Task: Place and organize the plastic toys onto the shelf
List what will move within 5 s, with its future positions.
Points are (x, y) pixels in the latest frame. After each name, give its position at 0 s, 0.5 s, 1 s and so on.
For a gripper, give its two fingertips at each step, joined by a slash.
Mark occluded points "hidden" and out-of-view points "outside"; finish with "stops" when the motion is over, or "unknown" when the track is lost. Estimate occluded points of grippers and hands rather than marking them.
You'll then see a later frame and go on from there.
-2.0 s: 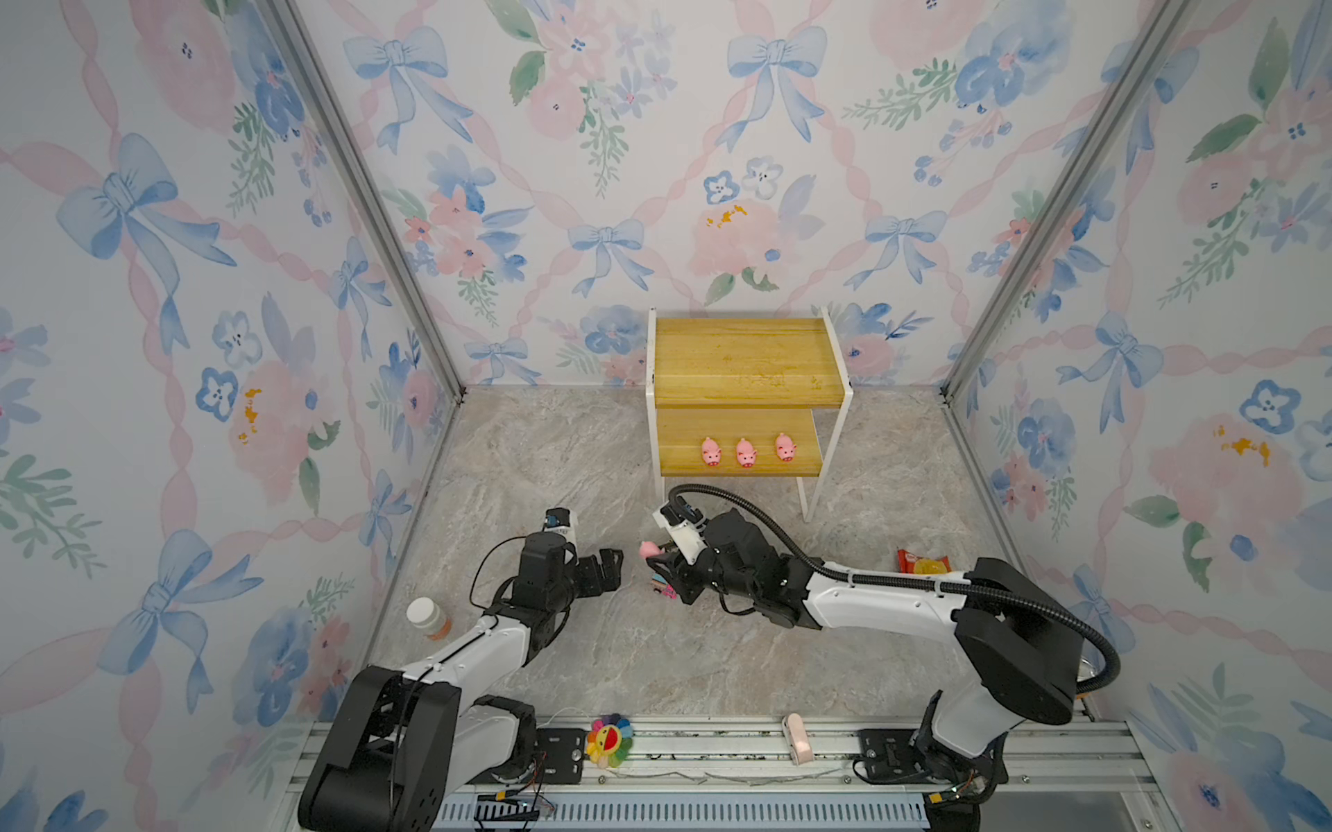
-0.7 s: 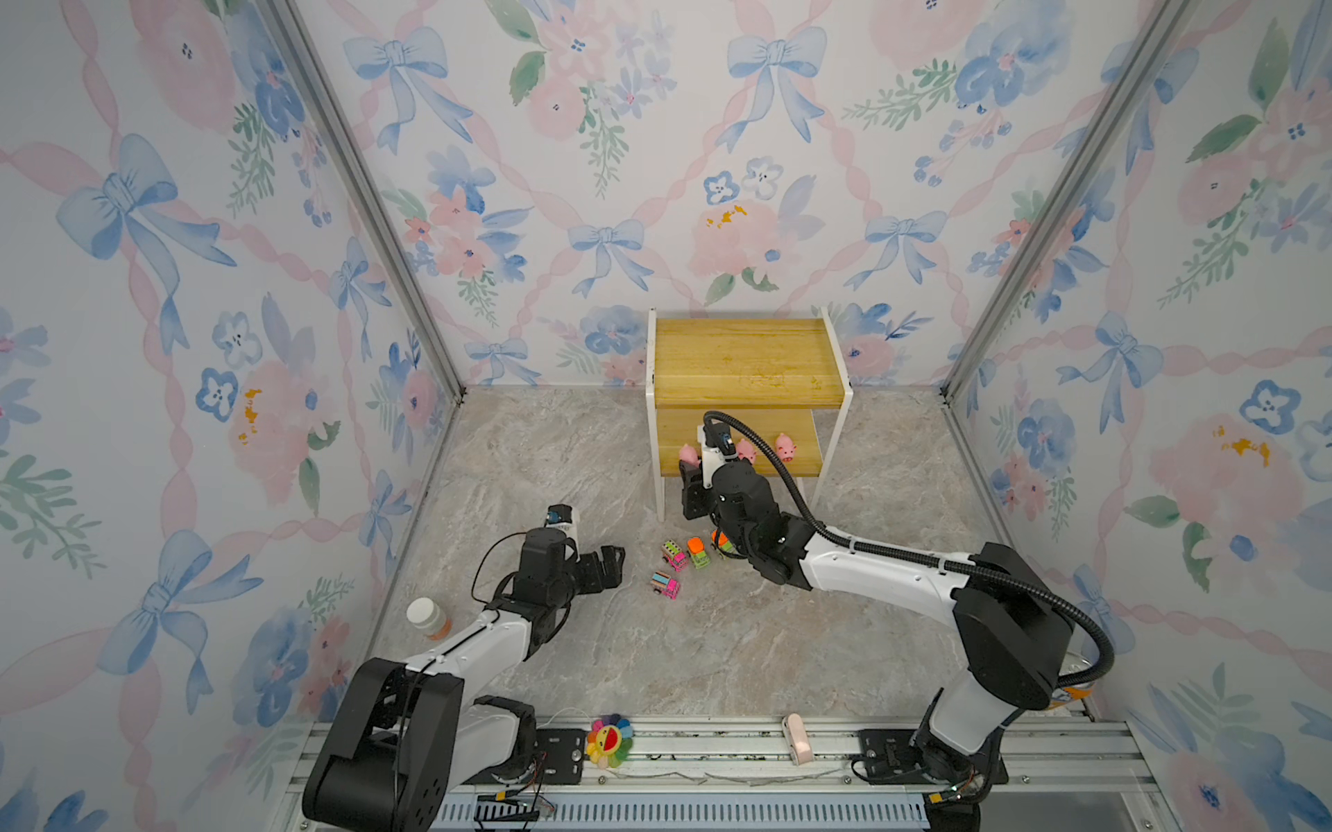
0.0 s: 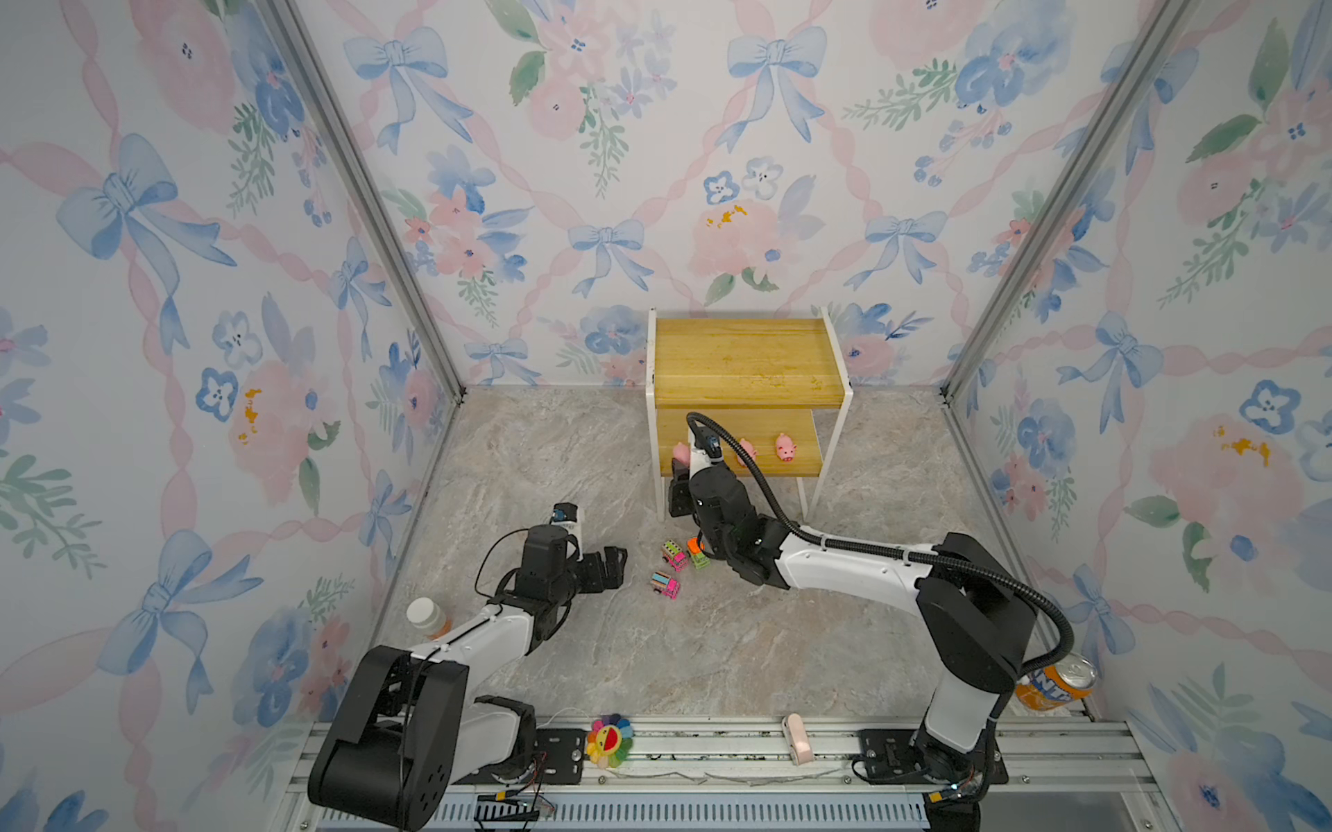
right gripper: (672, 462)/(691, 458) (668, 458)/(687, 456) (666, 460)/(685, 458) (666, 460)/(685, 457) (661, 457)/(689, 455) (660, 456)/(691, 454) (664, 470)/(696, 465) (706, 492)/(739, 486) (783, 515)/(810, 509) (744, 567)/(766, 548) (722, 561)/(746, 543)

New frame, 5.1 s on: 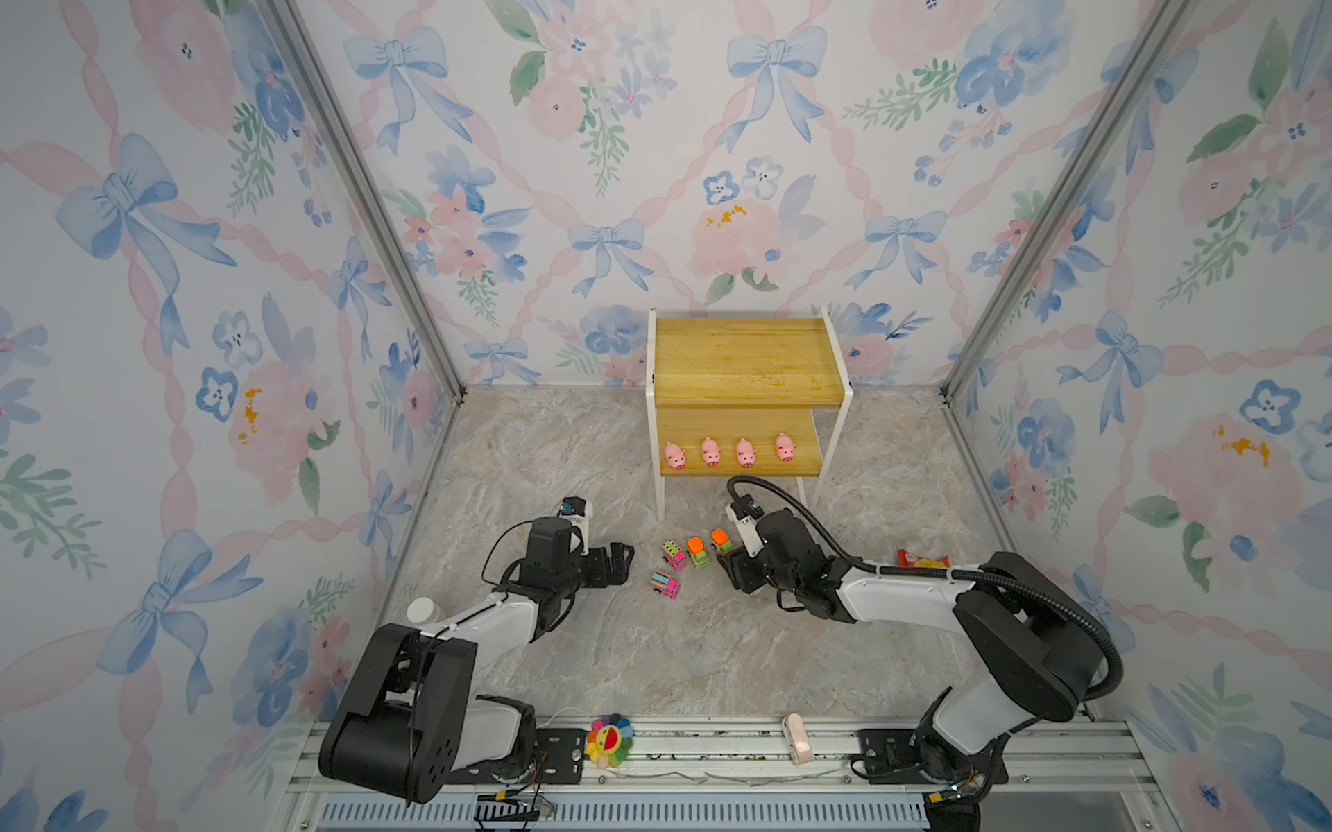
orange and green toy truck: (722, 543) (722, 543) (722, 543) (722, 540) (723, 516) (801, 367) (808, 344) (814, 347) hidden hidden (807, 362)
right gripper: (718, 557)/(743, 541) (714, 553)/(739, 539) (714, 551)/(736, 539) (718, 546)/(732, 538) (719, 525)/(736, 515) (799, 379)/(817, 369) (802, 353)/(823, 346) (804, 352)/(825, 349) (797, 356)/(819, 354) (792, 370)/(821, 366) (766, 457)/(793, 445)

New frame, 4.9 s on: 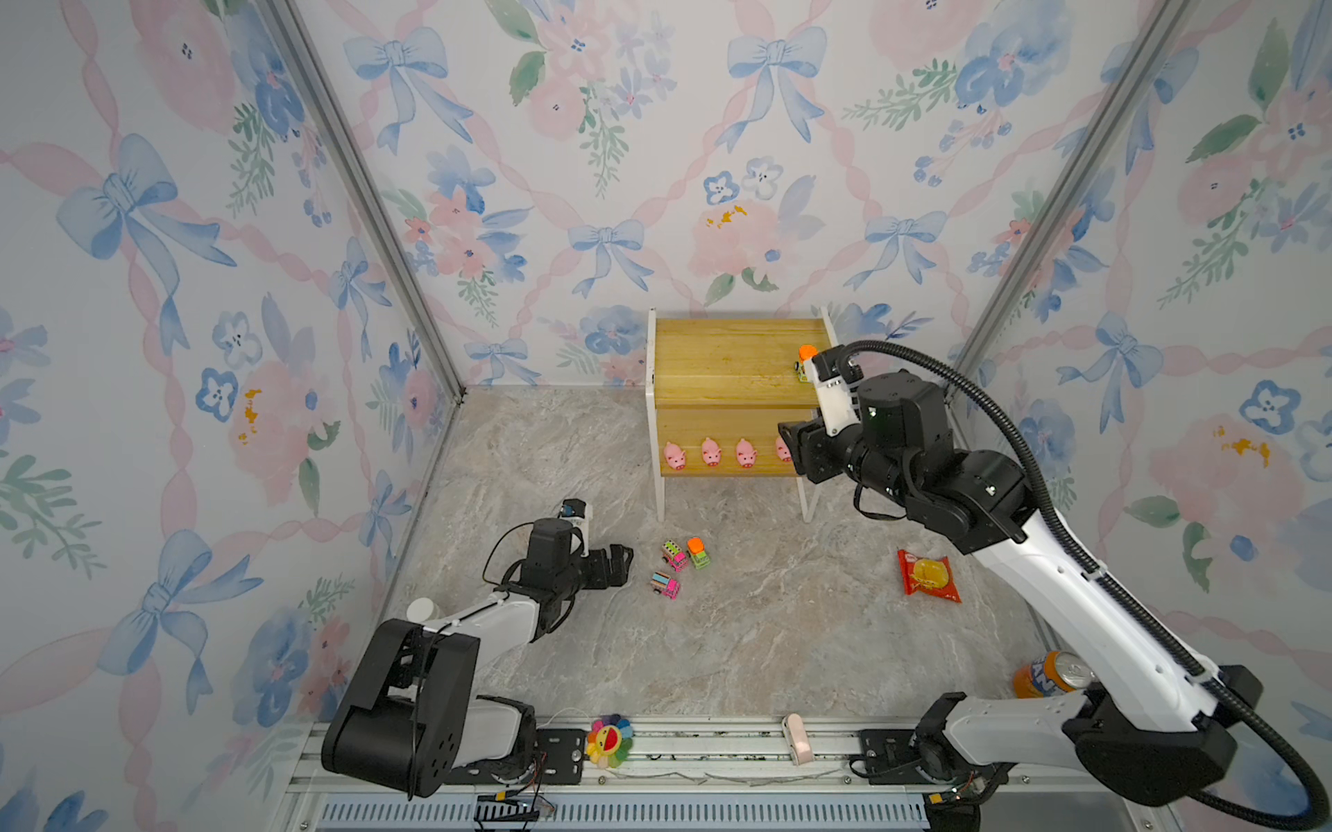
orange and green toy truck: (697, 551) (697, 551) (697, 551) (697, 551) (697, 550) (700, 546) (714, 498) (735, 419) (754, 362) (771, 355) (776, 354)
right gripper: (778, 426)/(807, 416) (717, 569)/(740, 553) (697, 563)/(720, 546) (690, 558)/(713, 543) (691, 554)/(708, 543) (694, 551)/(710, 540) (707, 502)/(724, 492) (726, 423)/(746, 415) (744, 366)/(765, 361) (759, 359)/(781, 357) (764, 358)/(786, 356)

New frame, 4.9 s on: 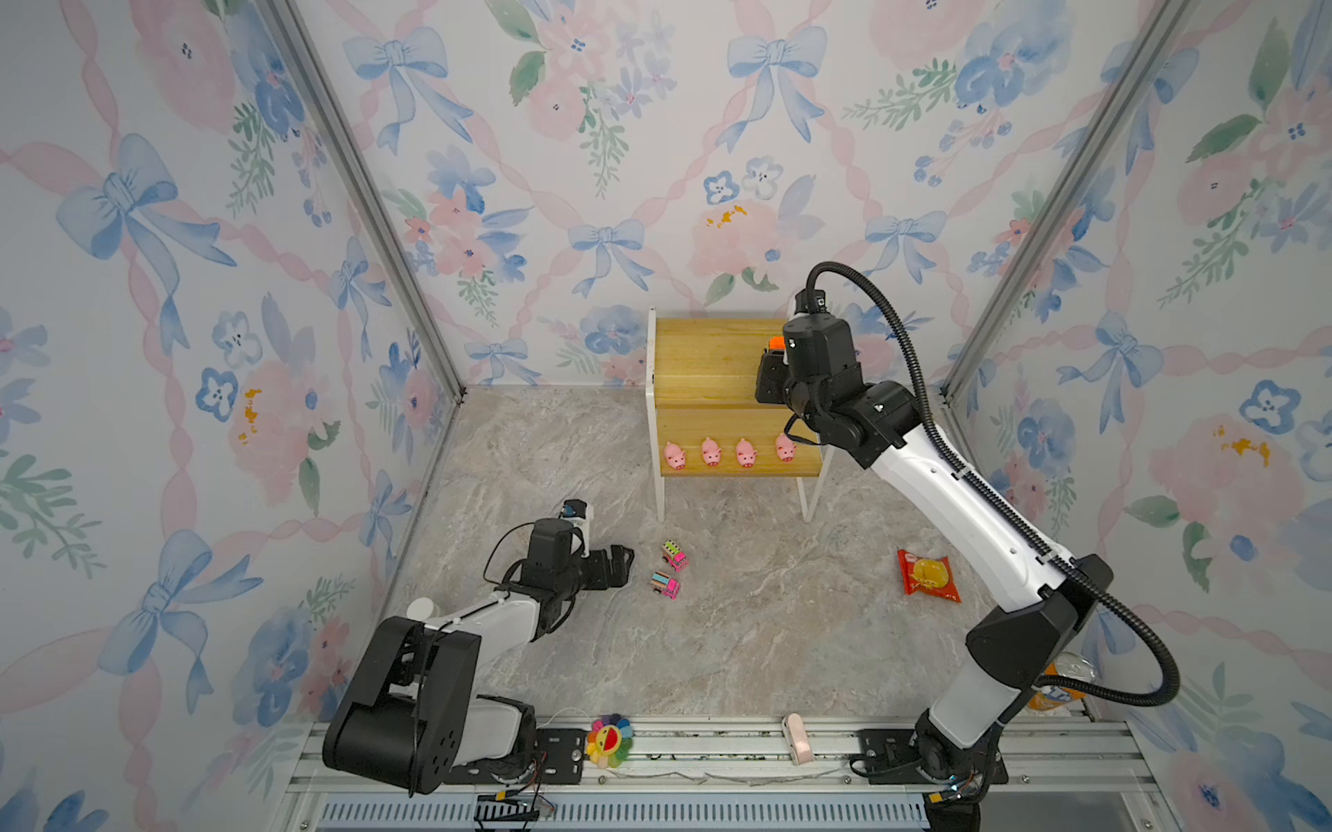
right gripper: (764, 358)/(787, 356) (764, 361)/(785, 359) (762, 364)/(787, 362) (763, 366)/(794, 363) (778, 372)/(809, 368) (724, 520)/(748, 504) (672, 589)/(690, 569) (657, 594)/(674, 573) (654, 594)/(670, 573) (655, 588)/(669, 571) (654, 575)/(667, 560)

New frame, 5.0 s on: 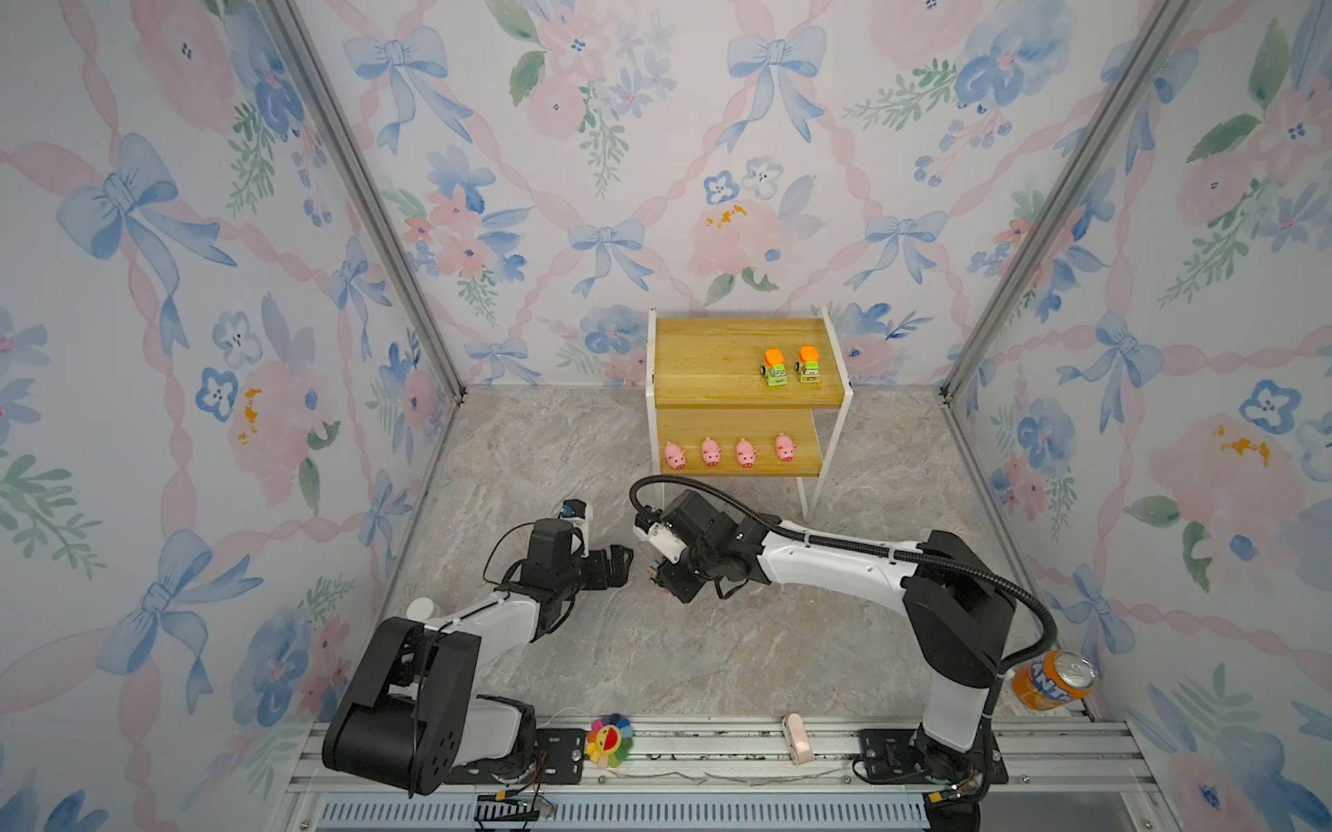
pink and teal toy truck: (662, 574) (669, 458) (732, 373) (748, 348) (740, 353) (736, 359) hidden hidden hidden (733, 364) (733, 364)
right gripper: (656, 582)/(668, 568) (666, 469)/(680, 453) (724, 382)/(743, 372) (737, 352)/(758, 348) (729, 354)/(750, 352) (725, 359)/(746, 357) (724, 360)/(745, 358) (723, 360)/(746, 358) (719, 360)/(749, 358) (700, 433)/(726, 420) (691, 545)/(712, 526)

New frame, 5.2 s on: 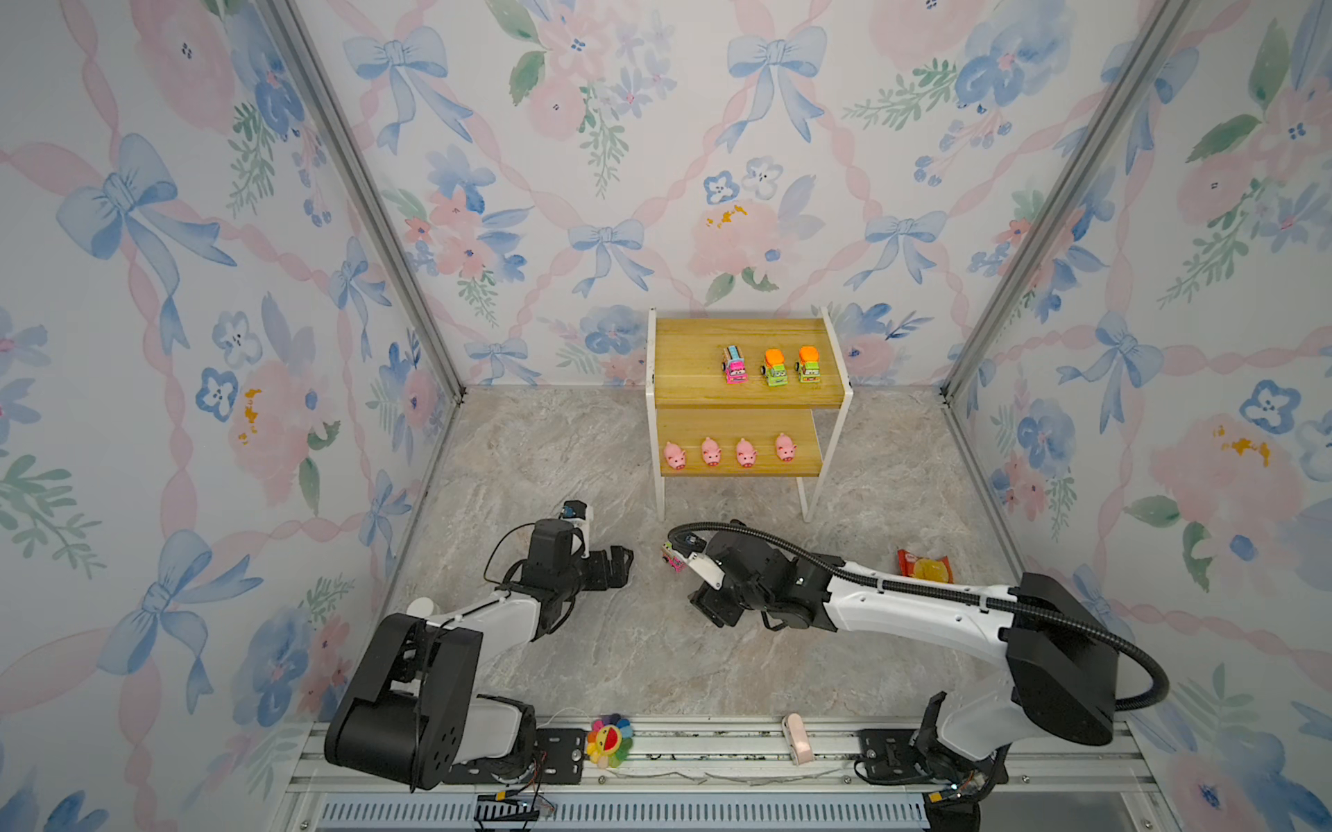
pink and green toy truck: (674, 553) (674, 553) (674, 553) (674, 553) (674, 553) (674, 553) (674, 553) (675, 552) (678, 550) (670, 537) (682, 452)
right gripper: (689, 599)/(708, 578) (679, 564)/(697, 547) (668, 562)/(689, 545) (664, 562)/(687, 545) (664, 564)/(687, 547) (664, 564)/(687, 547) (670, 566)/(685, 551) (671, 565)/(686, 550) (674, 562)/(688, 548) (667, 547)/(682, 535) (676, 466)/(694, 450)

